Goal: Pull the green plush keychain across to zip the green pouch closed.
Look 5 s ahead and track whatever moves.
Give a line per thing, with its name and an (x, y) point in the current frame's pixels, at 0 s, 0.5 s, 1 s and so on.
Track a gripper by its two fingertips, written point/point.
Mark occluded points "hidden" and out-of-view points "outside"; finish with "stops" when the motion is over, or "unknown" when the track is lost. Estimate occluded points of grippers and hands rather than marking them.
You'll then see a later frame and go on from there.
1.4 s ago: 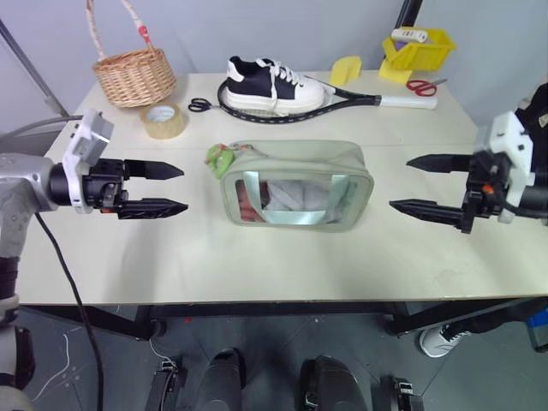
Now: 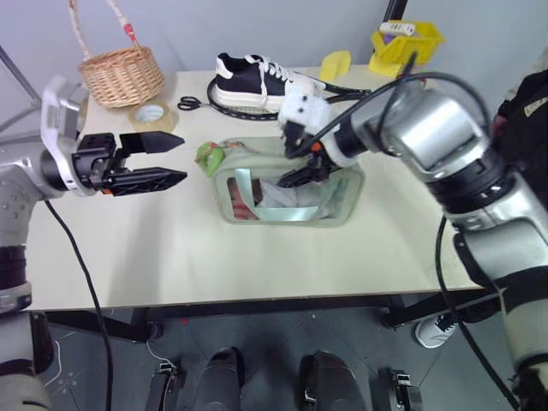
green pouch: (289, 181) (285, 195) (281, 212) (280, 212) (277, 211) (276, 208) (277, 207) stops
green plush keychain: (211, 158) (207, 173) (201, 189) (199, 193) (196, 194) (195, 191) (206, 181) (236, 168) (254, 160) stops
left gripper: (185, 140)/(188, 175) (188, 149)/(190, 183) (190, 153)/(192, 187) (191, 156)/(192, 192) (191, 161)/(191, 196) (190, 169)/(193, 191) (195, 167)/(202, 180) (221, 152)/(228, 172) (211, 138)/(218, 162) (207, 178)/(205, 208) (216, 188)/(219, 204)
right gripper: (281, 147)/(277, 184) (277, 167)/(278, 194) (270, 191)/(275, 211) (291, 177)/(291, 210) (326, 183)/(322, 207) (345, 190)/(337, 204) (345, 189)/(337, 202) (346, 187)/(337, 200) (347, 186)/(337, 199) (347, 182)/(338, 200) (345, 168)/(338, 208)

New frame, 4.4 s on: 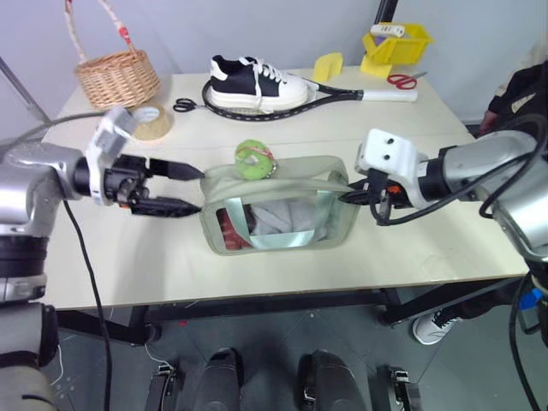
green pouch: (279, 205) (280, 205) (286, 205) (288, 207) (288, 207) (288, 208) (289, 205) (296, 209) (298, 213) (294, 214) (293, 212)
green plush keychain: (254, 160) (256, 161) (262, 161) (272, 155) (278, 156) (278, 157) (336, 146) (390, 164) (397, 184) (384, 201) (375, 224)
left gripper: (205, 176)/(202, 209) (214, 186)/(217, 205) (222, 194)/(228, 203) (224, 194)/(230, 204) (223, 194)/(230, 204) (223, 194)/(230, 204) (224, 195)/(230, 204) (230, 198)/(237, 207) (233, 200)/(239, 209) (229, 200)/(235, 210) (227, 197)/(233, 207)
right gripper: (348, 185)/(338, 199) (345, 170)/(338, 207) (305, 150)/(298, 193) (270, 153)/(262, 170) (272, 155)/(269, 176) (278, 154)/(273, 171) (336, 145)/(330, 156) (391, 164)/(384, 173) (399, 183)/(392, 192) (387, 200)/(380, 210) (395, 195)/(377, 216)

